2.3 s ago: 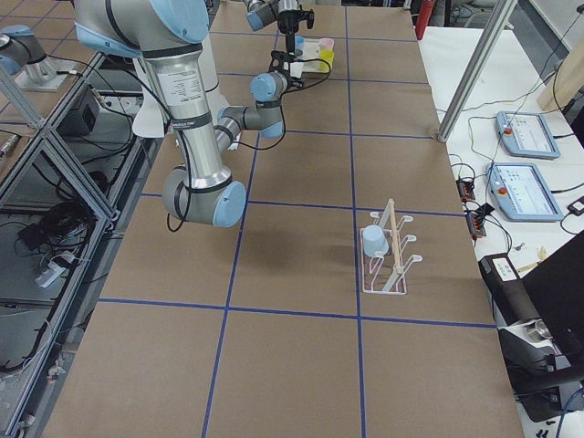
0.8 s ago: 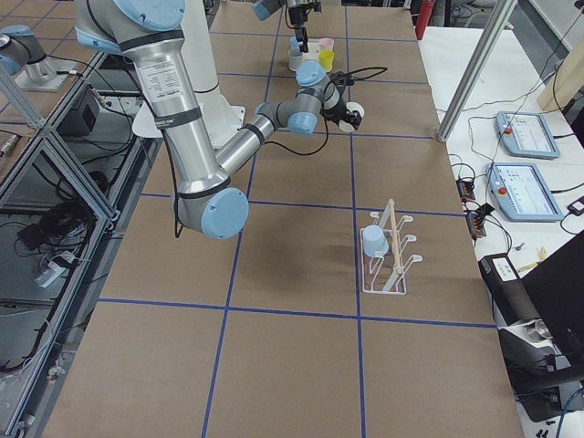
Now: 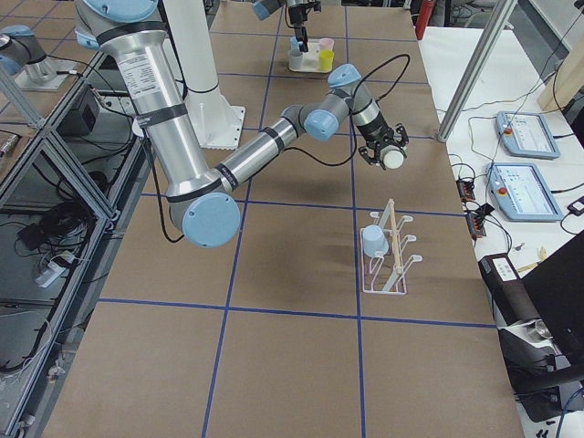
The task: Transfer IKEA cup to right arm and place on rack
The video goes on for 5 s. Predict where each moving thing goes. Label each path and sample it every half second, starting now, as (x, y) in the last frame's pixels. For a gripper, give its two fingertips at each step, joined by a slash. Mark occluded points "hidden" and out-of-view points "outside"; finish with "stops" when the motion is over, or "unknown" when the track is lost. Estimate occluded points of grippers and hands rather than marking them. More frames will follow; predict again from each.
white cup: (391, 158) (405, 180) (420, 202) (430, 222) (423, 231) (419, 234) (416, 235) (413, 240) (411, 245) stops
robot's left gripper: (307, 54)/(304, 53) (308, 53)/(304, 52) (308, 53)/(304, 52) (307, 54)/(304, 53) (307, 54)/(304, 53) (307, 54)/(304, 53) (307, 54)/(304, 53) (307, 54)/(304, 53) (307, 54)/(304, 53) (307, 53)/(304, 52) (316, 31)/(310, 34)
robot's right gripper: (392, 174)/(410, 162) (423, 205)/(439, 190) (429, 225)/(445, 210) (427, 234)/(443, 220) (421, 243)/(437, 228) (417, 243)/(433, 229) (414, 245)/(429, 231) (414, 245)/(429, 231) (410, 245)/(431, 225) (411, 233)/(431, 212) (388, 209)/(413, 192)

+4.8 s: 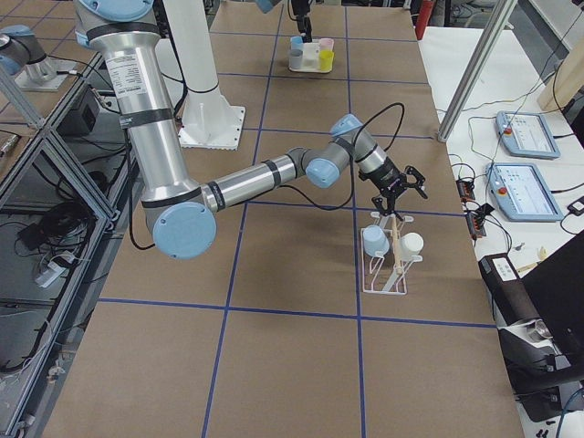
pink cup: (326, 47) (326, 47) (326, 47) (326, 47) (326, 47) (326, 47) (326, 47) (326, 47) (326, 47) (326, 42) (328, 31)
robot's left gripper: (312, 41)/(307, 42) (321, 18)/(314, 24) (324, 21)/(317, 28) (332, 30)/(327, 36) (335, 33)/(331, 40) (334, 37)/(331, 41) (334, 38)/(331, 41) (332, 41)/(330, 44) (330, 43)/(329, 44) (331, 40)/(330, 41) (334, 23)/(334, 23)
robot's right gripper: (400, 218)/(422, 198) (364, 193)/(390, 183) (331, 159)/(353, 159) (318, 136)/(337, 141) (315, 131)/(335, 137) (316, 131)/(335, 137) (316, 132)/(335, 137) (316, 132)/(335, 137) (316, 132)/(335, 137) (316, 131)/(335, 136) (308, 118)/(328, 123)

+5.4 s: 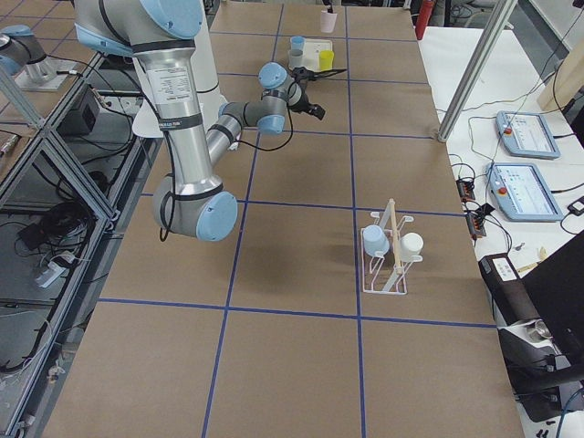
pink cup: (328, 22) (315, 22) (308, 35) (302, 50) (295, 59) (292, 62) stops
robot's left gripper: (330, 13)/(330, 13) (319, 18)/(319, 18) (313, 37)/(313, 37) (305, 52)/(305, 52) (299, 59)/(299, 59) (294, 64)/(294, 63) stops
robot's right gripper: (298, 110)/(317, 116) (286, 98)/(305, 104) (281, 87)/(300, 93) (278, 80)/(296, 86) (277, 78)/(296, 84) (278, 78)/(297, 83) (278, 77)/(296, 83) (278, 76)/(296, 82) (279, 74)/(296, 80) stops

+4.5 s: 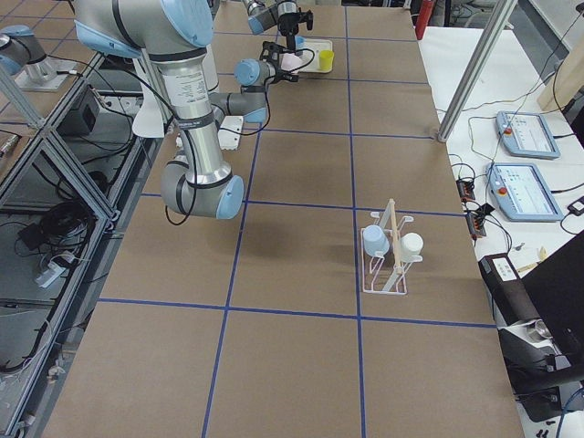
pink cup: (290, 64) (290, 64) (290, 64) (299, 72) (319, 91) (339, 111) (355, 141) (372, 171) (384, 193) (385, 200) (383, 203)
robot's left gripper: (294, 66)/(294, 66) (294, 66)/(294, 66) (294, 66)/(294, 63) (301, 60)/(300, 52) (307, 54)/(303, 50) stops
robot's right gripper: (279, 72)/(296, 77) (281, 71)/(295, 75) (282, 71)/(296, 75) (284, 74)/(298, 78) (306, 94)/(319, 98) (332, 116)/(347, 115) (353, 154)/(368, 146) (371, 185)/(386, 170) (384, 207)/(397, 190) (384, 215)/(398, 197) (380, 215)/(393, 198)

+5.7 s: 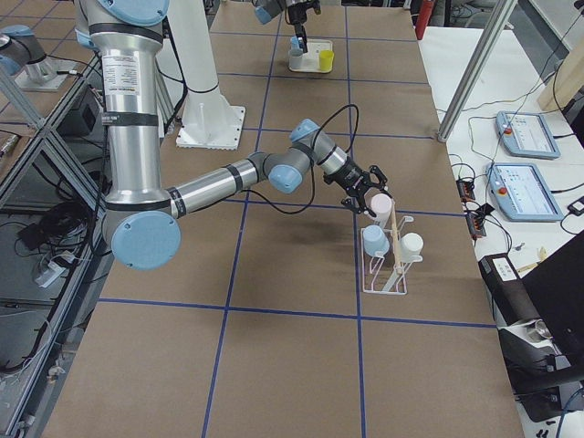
pink cup: (381, 207) (379, 208) (378, 209) (377, 211) (375, 217) stops
robot's left gripper: (307, 55)/(303, 50) (306, 55)/(303, 50) (306, 55)/(303, 50) (307, 55)/(303, 50) (307, 55)/(303, 50) (307, 54)/(303, 50) (308, 47)/(304, 45) (312, 34)/(307, 36) (313, 25)/(309, 31) (311, 25)/(307, 32) (308, 30)/(304, 38)
robot's right gripper: (376, 216)/(390, 199) (375, 217)/(388, 201) (374, 218)/(387, 202) (373, 218)/(386, 202) (373, 217)/(387, 200) (370, 217)/(387, 194) (363, 204)/(383, 183) (343, 184)/(365, 174) (318, 158)/(337, 159) (301, 137)/(319, 142) (292, 124)/(311, 130)

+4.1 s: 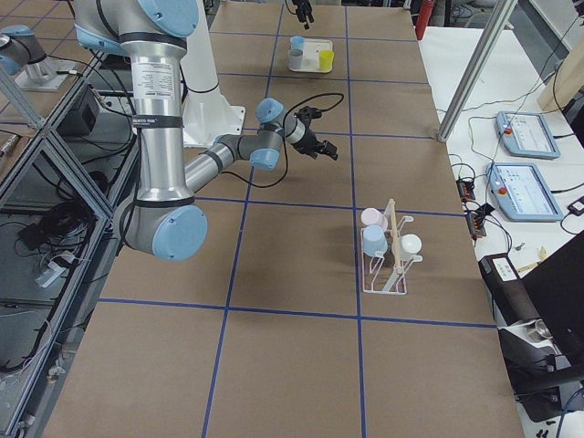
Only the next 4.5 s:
light blue cup: (297, 46) (297, 46) (297, 46) (297, 46) (301, 41) (305, 35) (308, 29) (304, 33) (300, 36) (297, 39)
robot's left gripper: (313, 24)/(308, 31) (311, 26)/(307, 33) (308, 31)/(303, 39) (305, 38)/(302, 42) (304, 40)/(304, 40) (308, 31)/(308, 31) (313, 20)/(313, 20) (315, 19)/(315, 19) (309, 29)/(309, 28) (301, 42)/(301, 42)
robot's right gripper: (314, 153)/(332, 155) (297, 134)/(316, 139) (292, 122)/(310, 129) (292, 122)/(310, 129) (292, 122)/(310, 129) (291, 120)/(310, 127) (290, 107)/(308, 114) (277, 92)/(296, 98) (273, 79)/(291, 86) (274, 77)/(293, 83)

